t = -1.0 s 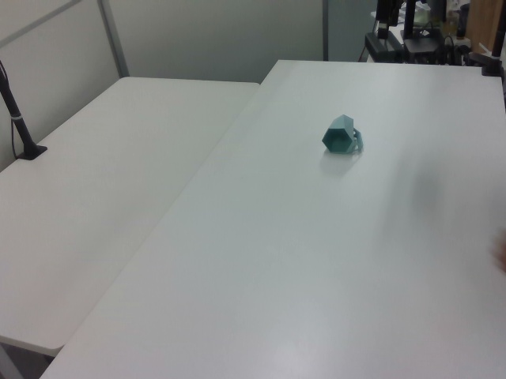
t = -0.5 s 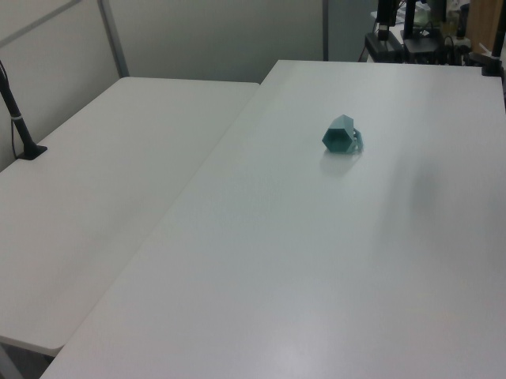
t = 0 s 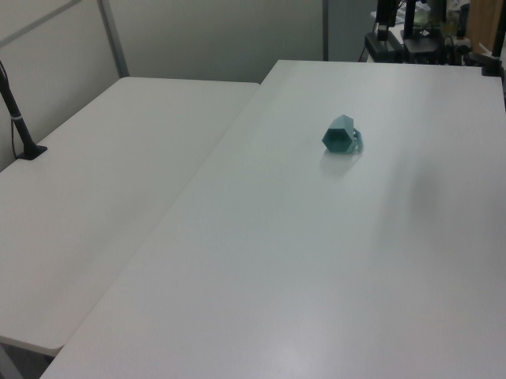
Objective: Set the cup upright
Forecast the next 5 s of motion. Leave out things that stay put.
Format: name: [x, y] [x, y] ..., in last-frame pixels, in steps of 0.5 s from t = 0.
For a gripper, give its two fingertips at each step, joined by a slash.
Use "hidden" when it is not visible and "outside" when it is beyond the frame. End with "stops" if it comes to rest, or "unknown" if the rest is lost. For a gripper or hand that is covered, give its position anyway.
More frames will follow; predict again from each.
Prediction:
teal hexagonal cup: [342, 135] [342, 135] [342, 135] [342, 135] [342, 135] [342, 135] [342, 135] [339, 135] [338, 135] [338, 132] [333, 113]
gripper: [391, 25]/[383, 38] [384, 33]/[369, 54] [359, 65]/[348, 96] [347, 104]/[341, 137] [345, 110]/[339, 142] [342, 111]/[336, 143] [343, 111]/[338, 140] [340, 120]/[339, 126] [340, 119]/[340, 123] [340, 114]/[339, 118] [340, 96]/[339, 98]

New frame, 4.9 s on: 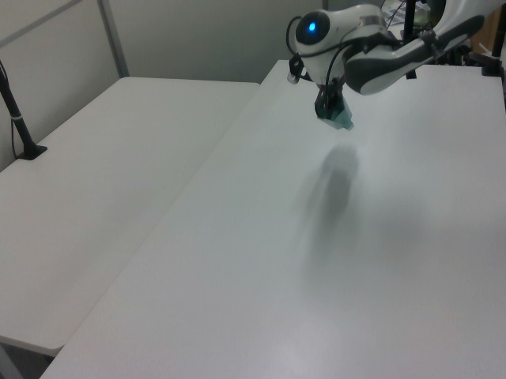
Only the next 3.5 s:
teal hexagonal cup: [334, 111] [335, 133] [343, 148] [343, 164] stops
gripper: [339, 96]/[339, 98] [342, 115]/[341, 116] [352, 140]/[351, 141] [352, 151]/[351, 152] [352, 153]/[348, 157] [361, 137]/[344, 153] [362, 81]/[341, 94] [405, 26]/[395, 38]

